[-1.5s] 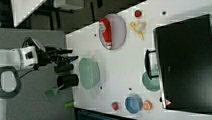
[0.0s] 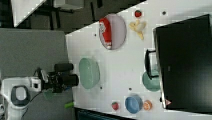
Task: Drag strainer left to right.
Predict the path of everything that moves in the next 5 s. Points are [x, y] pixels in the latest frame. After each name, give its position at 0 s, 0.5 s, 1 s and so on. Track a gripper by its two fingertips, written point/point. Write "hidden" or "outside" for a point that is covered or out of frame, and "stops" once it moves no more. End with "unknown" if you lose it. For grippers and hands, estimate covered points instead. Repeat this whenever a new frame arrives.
green oval strainer: [89, 73] [89, 73] [89, 73] [91, 73] [93, 73] [95, 73] [104, 72] [113, 70] [121, 69] [122, 69] [123, 70]
black two-finger robot gripper: [69, 76]/[73, 86] [75, 77]/[79, 88] [88, 73]/[90, 84] [93, 70]/[95, 83] [95, 69]/[97, 82] [98, 67]/[100, 81] [107, 65]/[109, 80] [117, 63]/[119, 79] [127, 62]/[129, 78] [120, 61]/[123, 76] [112, 60]/[118, 73]

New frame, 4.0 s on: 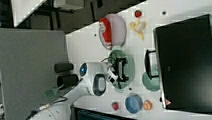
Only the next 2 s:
black two-finger robot gripper: [127, 62]/[129, 78] [120, 61]/[123, 76] [112, 60]/[118, 73] [95, 65]/[102, 79] [71, 75]/[78, 90]

